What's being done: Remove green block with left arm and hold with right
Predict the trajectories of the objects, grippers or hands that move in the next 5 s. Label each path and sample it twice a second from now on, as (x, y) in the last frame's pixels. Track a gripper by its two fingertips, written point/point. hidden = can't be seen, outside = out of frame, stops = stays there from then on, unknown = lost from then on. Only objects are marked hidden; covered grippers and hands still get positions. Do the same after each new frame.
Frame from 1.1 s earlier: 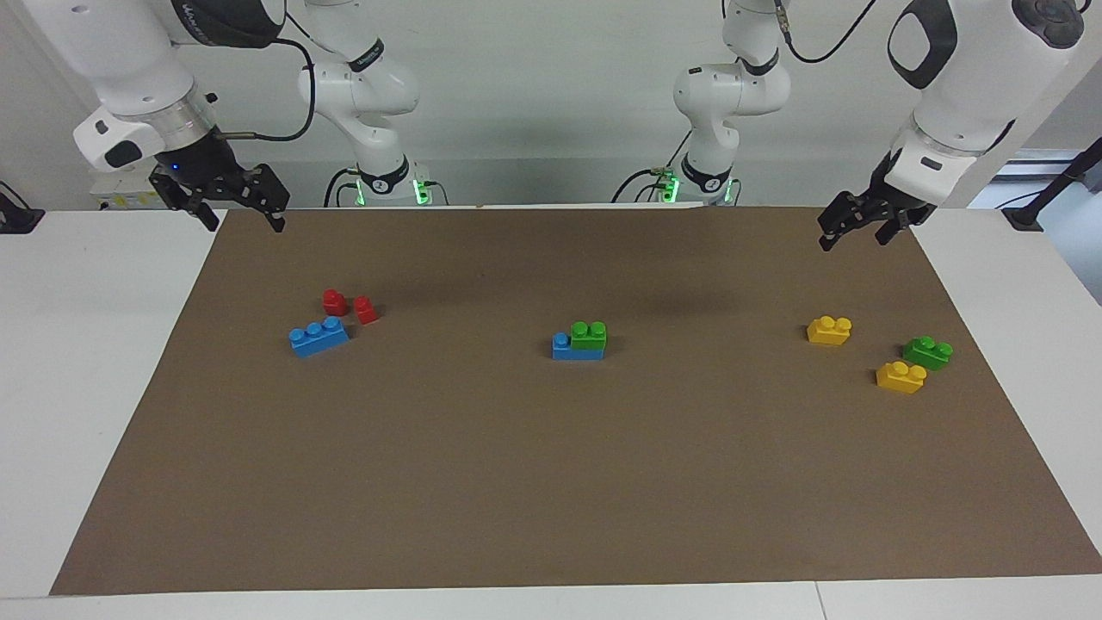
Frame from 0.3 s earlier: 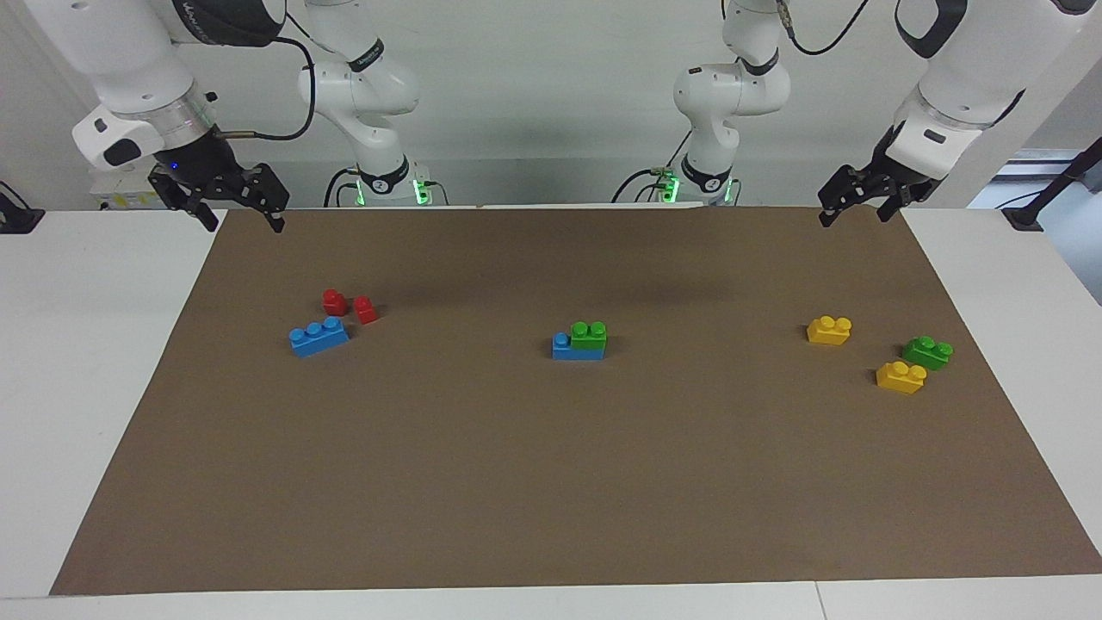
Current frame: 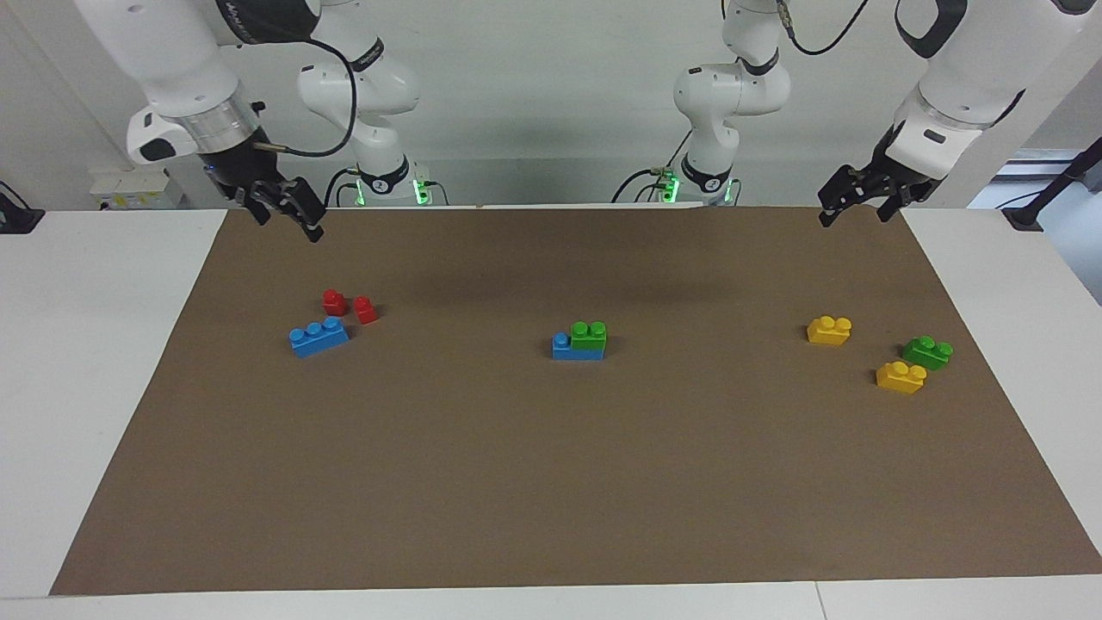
robot's left gripper: (828, 222)/(882, 217) (827, 223)/(881, 217) (802, 227)/(851, 213) (737, 255)/(767, 226) (686, 275)/(691, 239) (654, 294)/(650, 256) (638, 320)/(629, 281) (612, 330)/(603, 292) (601, 342)/(591, 305) (600, 347)/(591, 313) (596, 339)/(592, 325)
robot's right gripper: (267, 222)/(316, 237) (408, 233)/(430, 267) (461, 263)/(468, 306) (505, 284)/(507, 326) (528, 302)/(528, 342) (541, 311)/(543, 350) (554, 318)/(555, 357) (562, 329)/(562, 363) (566, 342)/(567, 355) stops

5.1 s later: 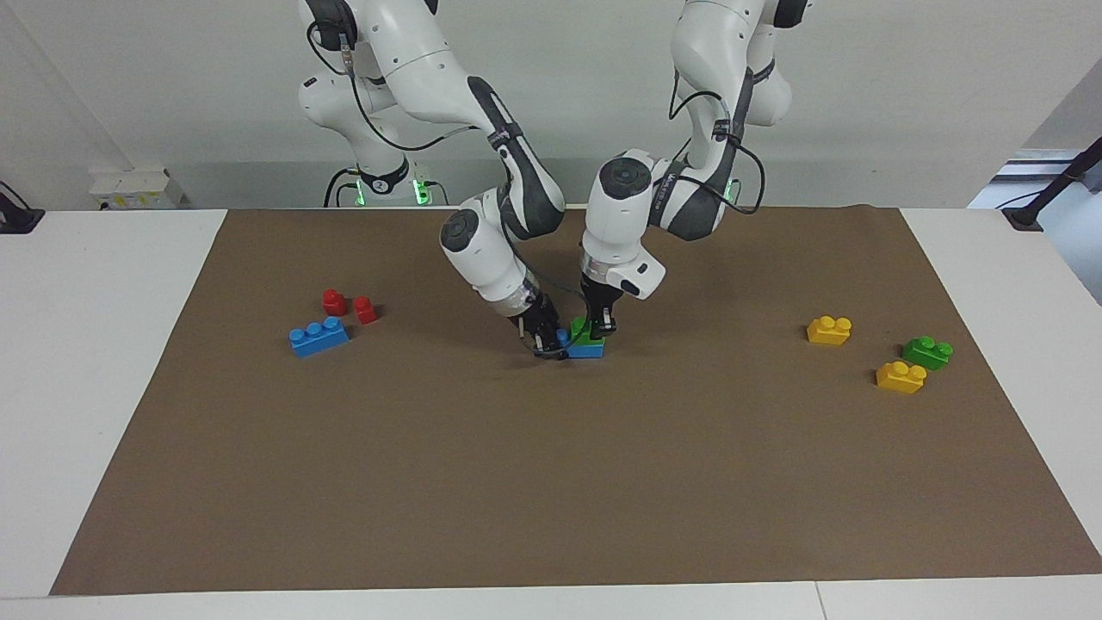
green block: (587, 331) (624, 320) (702, 313) (781, 330) (821, 358) (826, 386) (828, 401) stops
long blue block: (579, 346) (576, 348) (521, 356) (416, 371) (371, 380) stops
robot's left gripper: (596, 339)/(592, 325) (625, 325)/(621, 311) (709, 321)/(705, 306) (801, 333)/(798, 317) (840, 365)/(838, 350) (839, 400)/(838, 385) (838, 412)/(840, 393) (843, 416)/(859, 381) (851, 357)/(887, 332) (832, 267)/(885, 259) (833, 227)/(890, 222)
robot's right gripper: (565, 344)/(565, 358) (567, 346)/(567, 359) (520, 359)/(521, 375) (389, 374)/(390, 390) (360, 382)/(360, 398) (356, 375)/(357, 403) (335, 352)/(343, 390) (320, 295)/(356, 317) (266, 235)/(324, 238) (246, 231)/(308, 231) (246, 231)/(308, 231)

